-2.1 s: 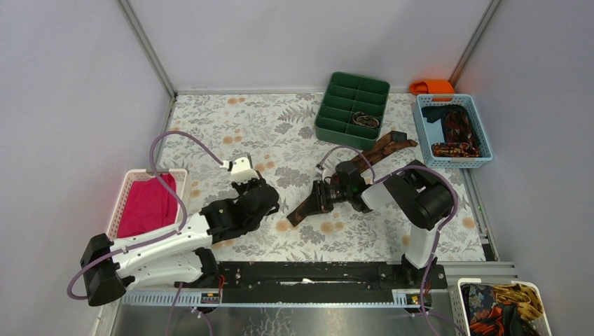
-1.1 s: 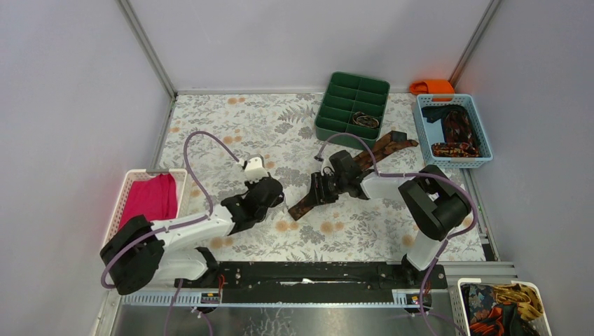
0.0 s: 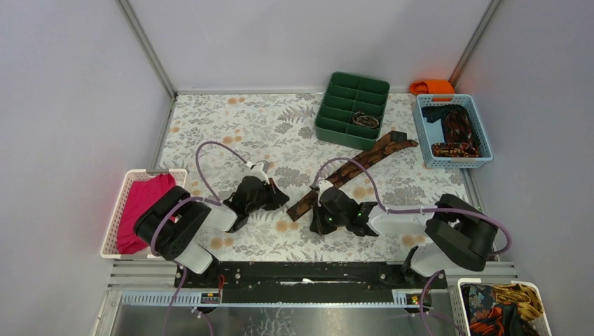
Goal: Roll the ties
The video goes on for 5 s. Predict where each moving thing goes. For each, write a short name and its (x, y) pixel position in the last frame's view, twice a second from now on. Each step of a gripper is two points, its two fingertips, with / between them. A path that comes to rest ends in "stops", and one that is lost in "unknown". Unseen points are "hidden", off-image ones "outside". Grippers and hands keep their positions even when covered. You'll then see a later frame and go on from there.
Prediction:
brown patterned tie: (354, 170) (354, 170) (353, 169) (353, 169) (353, 169) (353, 169) (352, 169) (351, 170) (341, 172) stops
robot's left gripper: (289, 196)/(289, 196) (292, 201)/(292, 201) (277, 189)/(277, 189) (240, 163)/(240, 163) (231, 170)/(231, 170) (231, 171)/(231, 171) (231, 172)/(231, 172) (227, 172)/(227, 172) (231, 172)/(231, 172) (245, 168)/(245, 168) (256, 166)/(256, 166)
robot's right gripper: (311, 228)/(311, 228) (296, 213)/(296, 213) (310, 215)/(310, 215) (307, 203)/(328, 186) (278, 218)/(294, 198) (284, 221)/(296, 204) (292, 208)/(299, 199) (287, 206)/(289, 204) (274, 214)/(276, 212) (279, 210)/(281, 210) (289, 203)/(291, 203)

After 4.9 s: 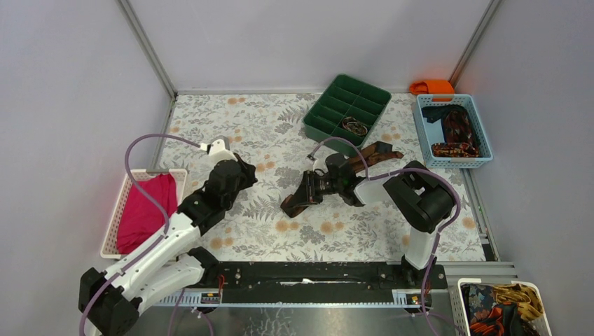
robot's left gripper: (255, 166)/(255, 166) (261, 166)/(261, 166) (268, 166)/(268, 166) (277, 175)/(277, 175) (283, 182)/(283, 182) (291, 177)/(291, 177) (293, 184)/(293, 184) (292, 184)/(292, 184) (269, 156)/(269, 156) (251, 153)/(251, 153) (231, 160)/(231, 160)
robot's right gripper: (289, 203)/(290, 203) (295, 205)/(297, 206) (298, 201)/(306, 200) (304, 198)/(311, 197) (301, 195)/(310, 192) (318, 215)/(318, 215) (303, 207)/(303, 207) (302, 206)/(302, 206) (327, 197)/(337, 192) (313, 192)/(332, 181) (278, 210)/(292, 197)

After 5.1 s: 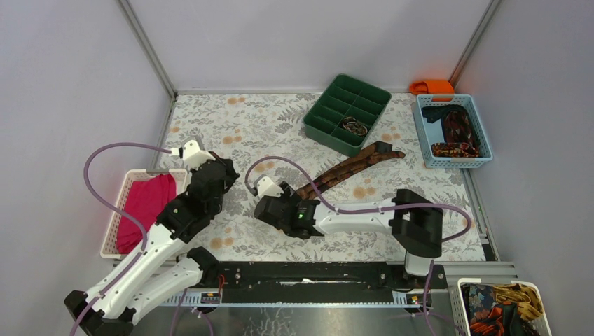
brown patterned tie: (344, 169) (344, 169) (344, 169) (343, 171) (333, 178) (327, 182) (333, 179) (337, 178) stops
robot's left gripper: (231, 160)/(231, 160) (229, 160)/(229, 160) (230, 160)/(230, 160) (232, 162)/(232, 162) (233, 163)/(233, 163) (236, 163)/(236, 163) (247, 160)/(247, 160) (254, 159)/(254, 159) (258, 160)/(258, 160) (263, 161)/(263, 161) (272, 168)/(272, 168)
robot's right gripper: (278, 212)/(292, 198) (281, 211)/(296, 197) (288, 206)/(302, 193) (292, 199)/(297, 194) (271, 212)/(276, 208) (274, 209)/(278, 208) (286, 204)/(289, 204) (288, 201)/(295, 202) (293, 201)/(302, 200) (301, 196)/(312, 194) (306, 194)/(318, 191)

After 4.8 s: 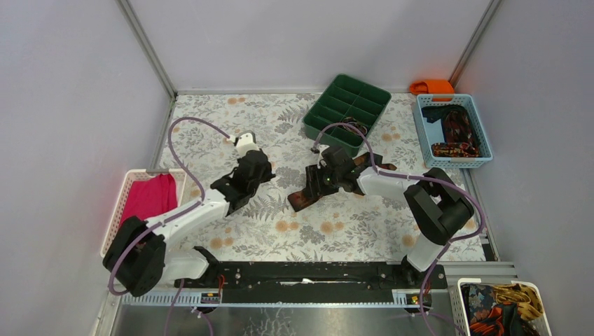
brown patterned tie: (341, 175) (341, 175) (341, 175) (341, 175) (343, 175) (335, 178) (316, 183) (319, 182) (323, 180) stops
robot's left gripper: (270, 165)/(270, 165) (265, 161)/(265, 161) (234, 157)/(234, 157) (233, 160)/(233, 160) (236, 162)/(236, 162) (234, 162)/(234, 162) (234, 162)/(234, 162) (247, 160)/(247, 160) (265, 161)/(265, 161) (275, 166)/(275, 166) (283, 159)/(283, 159)
robot's right gripper: (305, 195)/(317, 192) (307, 189)/(319, 185) (283, 202)/(298, 191) (291, 208)/(306, 195) (300, 198)/(308, 192) (290, 199)/(294, 196) (279, 203)/(282, 201) (289, 196)/(292, 196) (294, 194)/(302, 192) (304, 193)/(313, 190) (310, 185)/(320, 181)

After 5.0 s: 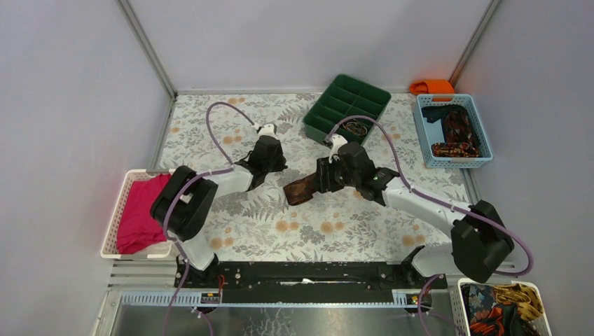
brown patterned tie: (328, 179) (328, 179) (326, 178) (324, 177) (324, 176) (326, 179) (334, 186) (338, 190) stops
robot's left gripper: (284, 159)/(284, 159) (294, 166)/(294, 166) (295, 165)/(295, 165) (295, 163)/(295, 163) (286, 156)/(286, 156) (305, 179)/(305, 179) (303, 191)/(303, 191) (302, 189)/(302, 189) (311, 195)/(311, 195) (312, 193)/(312, 193) (307, 175)/(307, 175)
robot's right gripper: (311, 185)/(320, 182) (308, 212)/(308, 212) (305, 200)/(305, 200) (300, 192)/(300, 192) (316, 202)/(316, 202) (326, 202)/(326, 202) (331, 216)/(331, 216) (333, 228)/(333, 228) (317, 215)/(317, 215) (313, 212)/(313, 212) (333, 219)/(333, 219)

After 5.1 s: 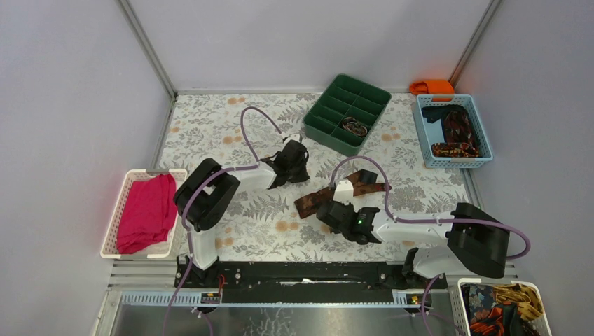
brown patterned tie: (341, 192) (342, 194) (344, 194) (344, 193) (344, 193) (344, 193) (344, 193) (343, 192) (331, 191) (322, 192) (319, 192)
robot's left gripper: (307, 175)/(307, 175) (321, 188)/(321, 188) (327, 191)/(327, 191) (295, 170)/(295, 170) (263, 173)/(263, 173) (256, 174)/(256, 174) (257, 175)/(257, 175) (260, 178)/(260, 178) (255, 172)/(255, 172) (261, 171)/(261, 171) (271, 171)/(271, 171)
robot's right gripper: (334, 219)/(334, 219) (344, 207)/(344, 207) (343, 200)/(343, 200) (340, 192)/(340, 192) (307, 200)/(315, 196) (295, 211)/(314, 200) (299, 211)/(319, 200) (307, 208)/(326, 199) (300, 207)/(313, 202) (286, 208)/(301, 203) (290, 207)/(307, 201)

